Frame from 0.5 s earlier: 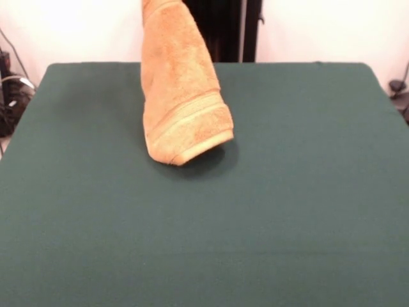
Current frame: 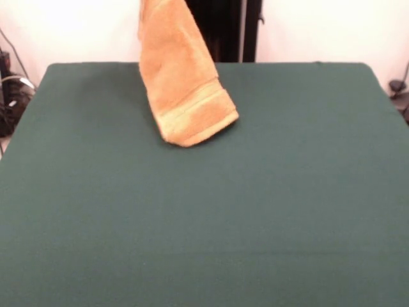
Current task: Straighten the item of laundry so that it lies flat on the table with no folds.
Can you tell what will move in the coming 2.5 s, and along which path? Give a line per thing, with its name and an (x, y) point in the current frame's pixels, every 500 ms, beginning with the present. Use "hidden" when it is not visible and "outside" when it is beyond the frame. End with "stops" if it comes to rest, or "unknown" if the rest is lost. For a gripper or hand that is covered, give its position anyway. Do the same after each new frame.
orange towel: (180, 69) (181, 64) (176, 60) (175, 58) (175, 56) (175, 54)

